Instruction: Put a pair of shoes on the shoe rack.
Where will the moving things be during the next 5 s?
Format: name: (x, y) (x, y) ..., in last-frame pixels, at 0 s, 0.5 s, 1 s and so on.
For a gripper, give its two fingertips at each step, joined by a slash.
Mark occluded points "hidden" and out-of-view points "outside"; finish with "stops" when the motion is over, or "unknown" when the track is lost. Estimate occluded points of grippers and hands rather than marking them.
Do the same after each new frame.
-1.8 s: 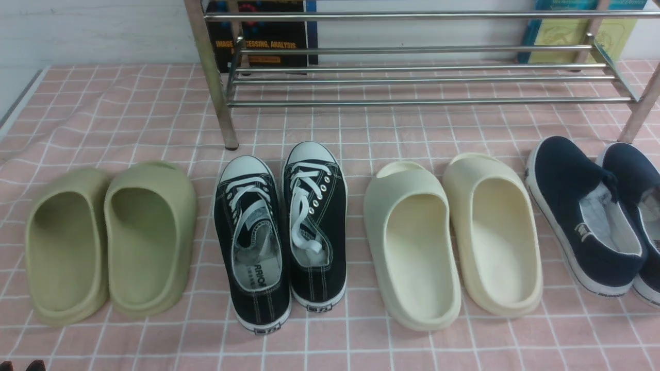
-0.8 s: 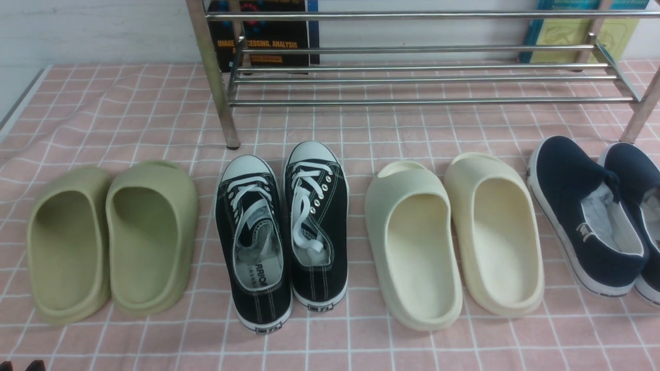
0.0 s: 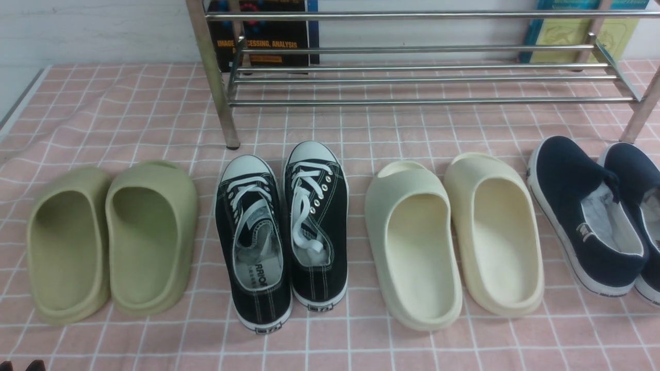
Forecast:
black lace-up sneaker: (253, 244) (253, 244) (253, 244) (253, 244) (253, 244) (253, 244) (254, 194) (255, 144) (257, 94) (271, 88) (285, 82)
robot's left gripper: (6, 368)/(36, 368) (53, 352)/(67, 341) (46, 328)/(53, 315) outside (121, 245)/(182, 252) (230, 269)/(272, 269) (243, 260)/(245, 260) (230, 135)/(232, 135) (243, 91)/(244, 91) (274, 67)/(276, 66) (279, 79)/(294, 72)

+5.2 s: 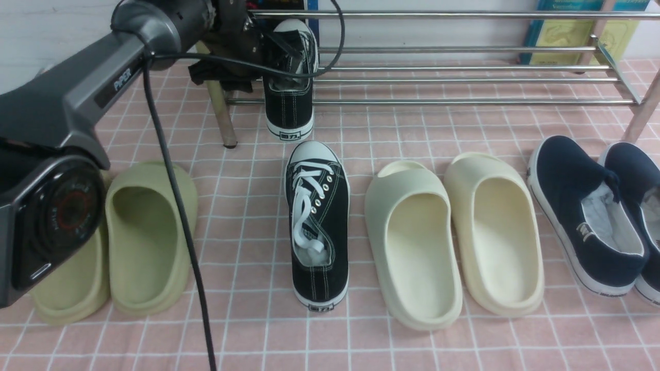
black lace-up sneaker: (317, 227) (317, 227) (317, 227) (317, 227) (317, 227) (316, 227) (320, 213) (348, 143) (349, 101) (349, 82) (339, 90)
robot's left gripper: (267, 80)/(292, 72) (263, 101)/(264, 101) (302, 118)/(302, 118) (272, 100)/(285, 99) (216, 169)/(255, 174) (295, 243)/(332, 245) (303, 252)/(304, 252) (322, 141)/(324, 140) (337, 92)/(338, 92) (341, 68)/(344, 67) (314, 64)/(324, 59)

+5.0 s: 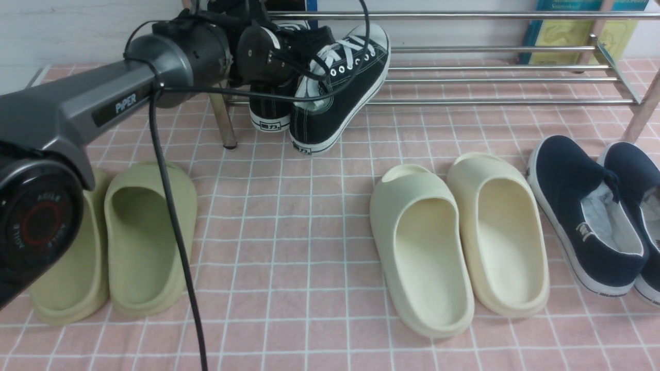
black lace-up sneaker: (339, 90) (339, 88) (339, 88) (356, 71) stops
robot's left gripper: (314, 64)/(324, 59) (252, 39)/(274, 38) (297, 147)/(297, 147) (336, 116)/(336, 116) (324, 86)/(324, 86) (223, 86)/(224, 86) (16, 195)/(17, 195) outside (2, 274)/(4, 274) (8, 351)/(9, 351) (12, 368)/(14, 368)

